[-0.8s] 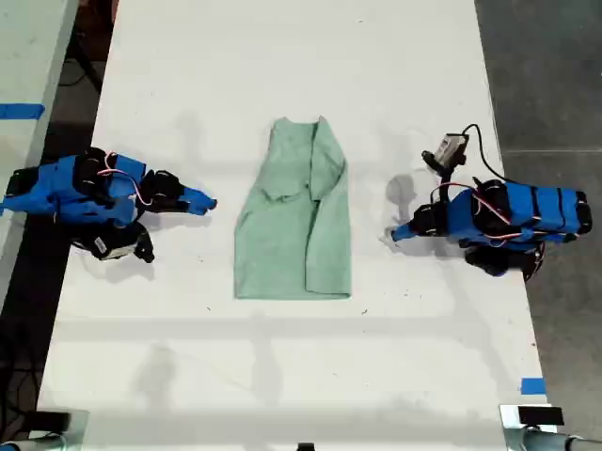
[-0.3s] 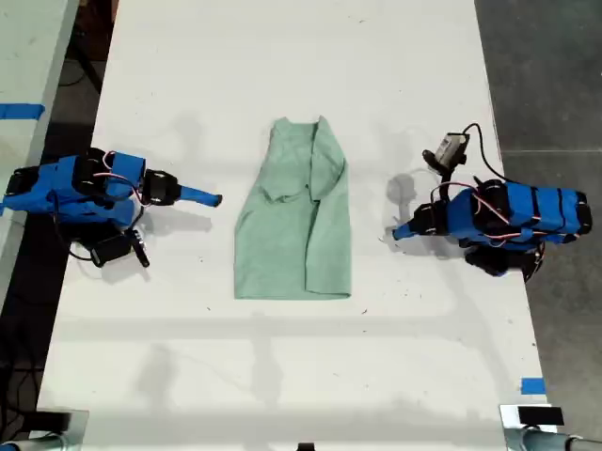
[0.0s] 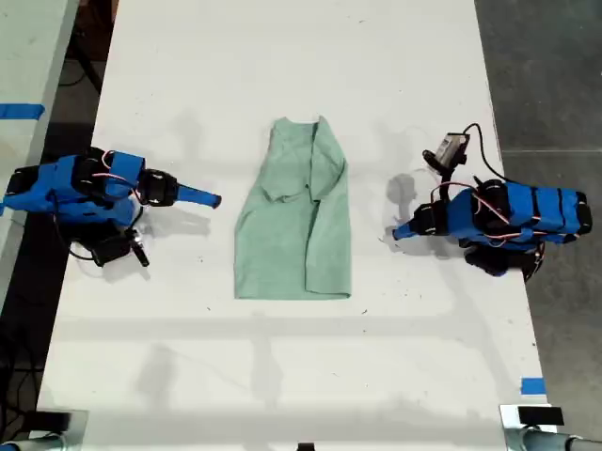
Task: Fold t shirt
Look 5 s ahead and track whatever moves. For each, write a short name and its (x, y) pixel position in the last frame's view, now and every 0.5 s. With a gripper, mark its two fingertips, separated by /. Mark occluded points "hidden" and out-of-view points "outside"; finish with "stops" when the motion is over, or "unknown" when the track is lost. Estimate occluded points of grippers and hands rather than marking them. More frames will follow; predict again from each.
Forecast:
robot's left gripper: (217, 199)/(217, 201) (223, 192)/(225, 192) (233, 233)/(245, 235) (238, 248)/(245, 249) (249, 240)/(250, 240) (294, 239)/(294, 239) (303, 239)/(318, 244) (250, 176)/(252, 176) (215, 211)/(215, 211) stops

